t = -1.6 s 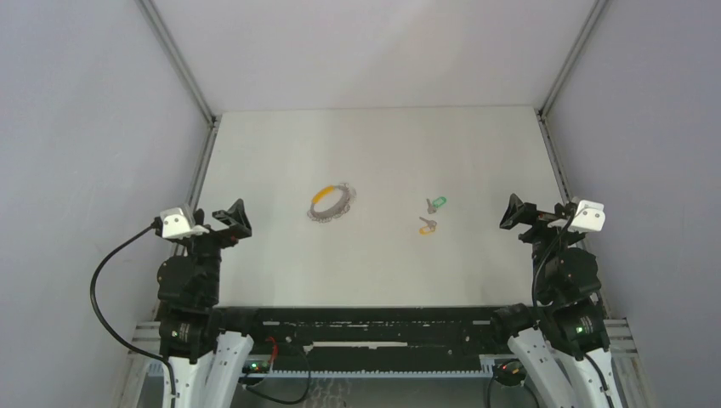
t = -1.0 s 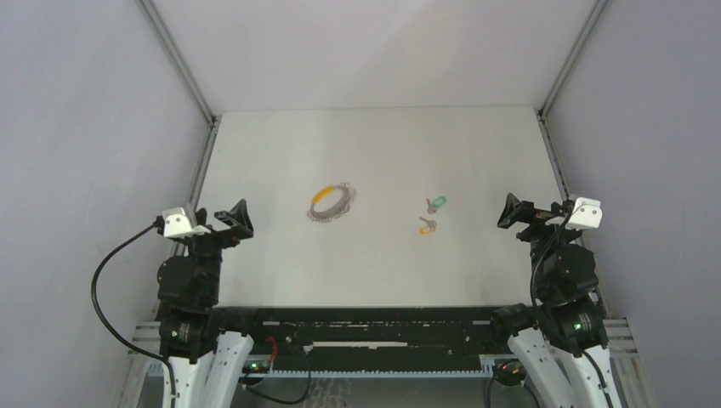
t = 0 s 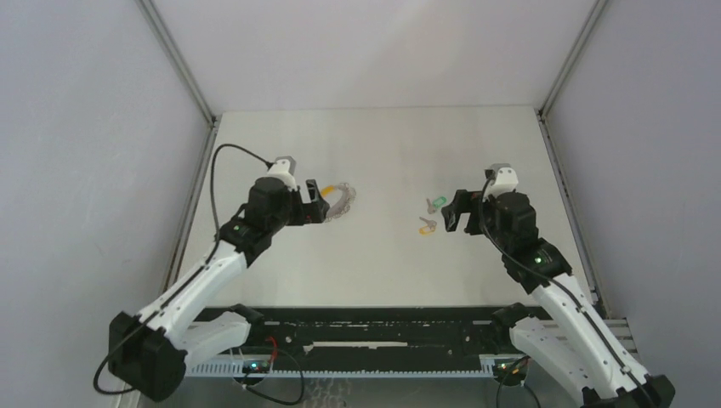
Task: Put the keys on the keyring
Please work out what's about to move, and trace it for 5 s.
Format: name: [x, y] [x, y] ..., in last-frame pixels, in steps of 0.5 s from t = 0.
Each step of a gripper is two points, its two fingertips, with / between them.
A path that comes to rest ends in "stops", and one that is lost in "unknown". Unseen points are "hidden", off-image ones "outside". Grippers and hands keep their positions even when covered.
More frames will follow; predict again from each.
large metal keyring with yellow grip: [331, 202] [331, 202] [331, 202] [340, 213] [345, 215] [345, 215] [345, 216] [346, 224] stops
robot's left gripper: [298, 207]/[327, 206] [320, 190]/[347, 191] [332, 201]/[350, 203] [350, 220]/[367, 222] [363, 211]/[381, 214] [315, 208]/[333, 208] [319, 220]/[331, 220] [329, 239]/[339, 240] [333, 235]/[346, 236] [330, 226]/[343, 225] [331, 226]/[345, 225]
robot's right gripper: [443, 209]/[475, 207] [427, 221]/[456, 218] [421, 224]/[450, 220] [417, 226]/[446, 222] [413, 228]/[441, 223] [404, 234]/[429, 227] [403, 236]/[429, 229] [422, 227]/[443, 224] [402, 226]/[420, 221] [362, 226]/[373, 222] [357, 241]/[364, 239]

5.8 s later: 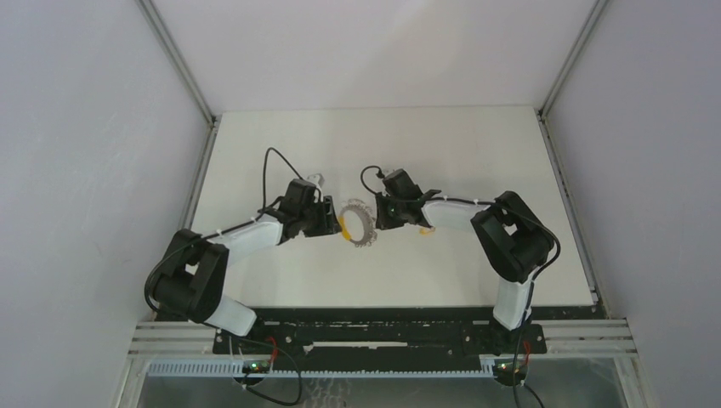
robot's left gripper: [327, 231]/[341, 229] [334, 231]/[347, 229] [333, 234]/[345, 232] [333, 234]/[345, 232] [325, 235]/[339, 227] [339, 228]/[345, 214] [342, 224]/[345, 210] [349, 206]/[350, 201] [351, 200]/[351, 200] [340, 218]/[349, 206] [356, 223]/[360, 218]
robot's right gripper: [377, 226]/[381, 225] [360, 243]/[368, 237] [365, 246]/[370, 240] [367, 243]/[370, 238] [365, 233]/[366, 232] [362, 227]/[362, 227] [361, 232]/[361, 232] stops

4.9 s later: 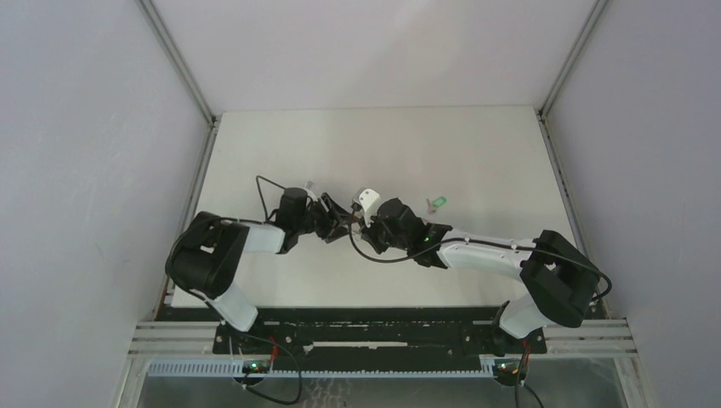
large metal keyring with yellow grip: [360, 222] [349, 219] [337, 217] [326, 214] [325, 222] [326, 226] [327, 227] [328, 229] [327, 228] [327, 227] [339, 229]
robot's left gripper: [350, 230]/[359, 219] [362, 212]/[362, 212] [345, 197]/[345, 197] [325, 207]/[325, 207] [327, 216]/[327, 216] [328, 218]/[328, 218] [329, 221]/[329, 221] [330, 222]/[330, 222] [330, 222]/[330, 222] [328, 219]/[328, 219] [340, 222]/[340, 222]
robot's right gripper: [363, 236]/[363, 235] [363, 237]/[364, 236] [383, 212]/[391, 204] [379, 213]/[386, 203] [361, 213]/[366, 202] [349, 216]/[354, 206] [350, 210]/[354, 203] [351, 215]/[354, 209] [352, 212]/[353, 211] [356, 211]/[356, 210] [362, 210]/[362, 209]

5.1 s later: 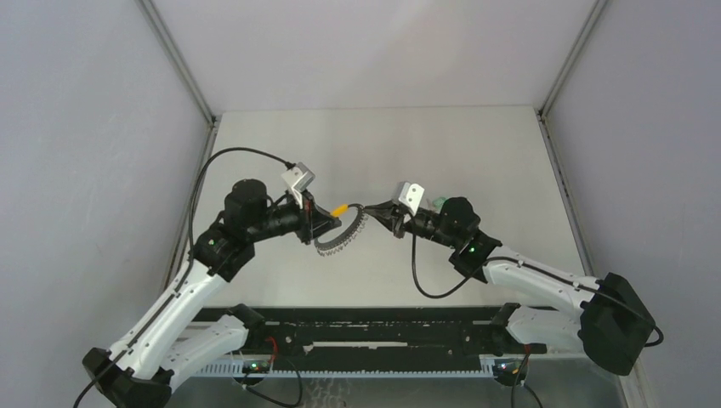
large metal keyring with yellow grip: [340, 229] [344, 225] [339, 223] [326, 223] [311, 224] [314, 225] [317, 226] [319, 227] [319, 227] [320, 227] [322, 232]
robot's left gripper: [341, 221]/[341, 221] [341, 217]/[341, 217] [339, 219]/[339, 219] [328, 215]/[328, 215] [316, 219]/[316, 219] [322, 221]/[322, 221] stops
robot's right gripper: [363, 209]/[363, 209] [369, 206]/[370, 206] [371, 209]/[373, 204] [369, 213]/[375, 200] [355, 215]/[361, 203] [339, 217]/[345, 206] [340, 216]/[344, 209] [343, 216]/[344, 213] [342, 217]/[344, 213] [343, 217]/[343, 216] [348, 219]/[348, 218]

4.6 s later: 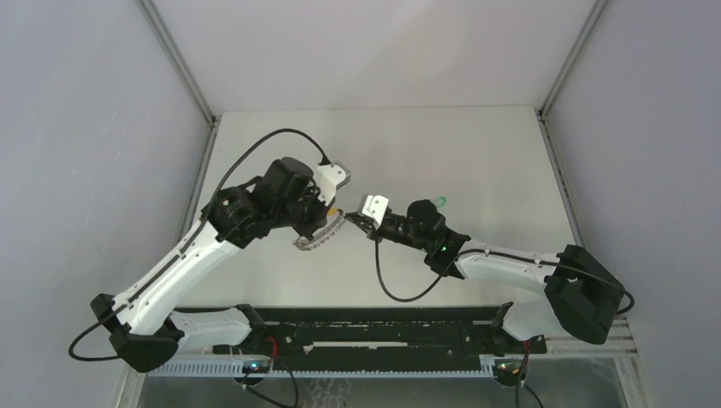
large metal keyring with yellow grip: [320, 228] [323, 233] [334, 235] [347, 231] [364, 220] [365, 227] [363, 230] [362, 231] [361, 232] stops
robot's left gripper: [324, 221]/[324, 221] [325, 226]/[325, 226] [330, 226]/[331, 227] [333, 227]/[340, 231] [320, 213]/[335, 221] [337, 205]/[347, 216] [345, 204]/[352, 220] [349, 216]/[352, 227] [352, 221]/[354, 228] stops
robot's right gripper: [344, 216]/[344, 215] [348, 220]/[348, 220] [356, 217]/[356, 216] [357, 215]/[357, 214] [361, 208]/[361, 207] [361, 217]/[361, 216] [358, 221]/[358, 220] stops

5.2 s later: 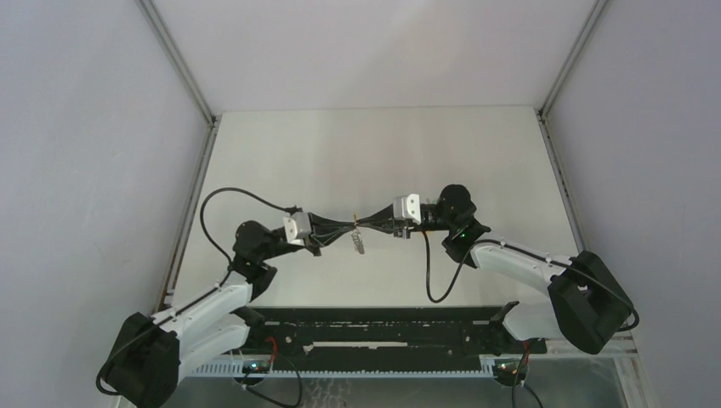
robot's left gripper: [355, 224]/[355, 224] [355, 229]/[355, 229] [353, 230]/[353, 230] [355, 233]/[355, 233] [354, 234]/[354, 234] [353, 236]/[353, 236] [353, 237]/[353, 237] [354, 239]/[354, 239] [355, 241]/[355, 241] [355, 230]/[357, 236] [341, 216]/[347, 226]
robot's right gripper: [355, 223]/[355, 222] [360, 226]/[360, 224] [366, 234]/[366, 224] [360, 233]/[360, 225] [355, 232]/[355, 226] [353, 235]/[353, 232] [353, 236]/[353, 233] [356, 239]/[355, 235] [356, 239]/[356, 237] [360, 231]/[360, 231] [360, 224]/[360, 223]

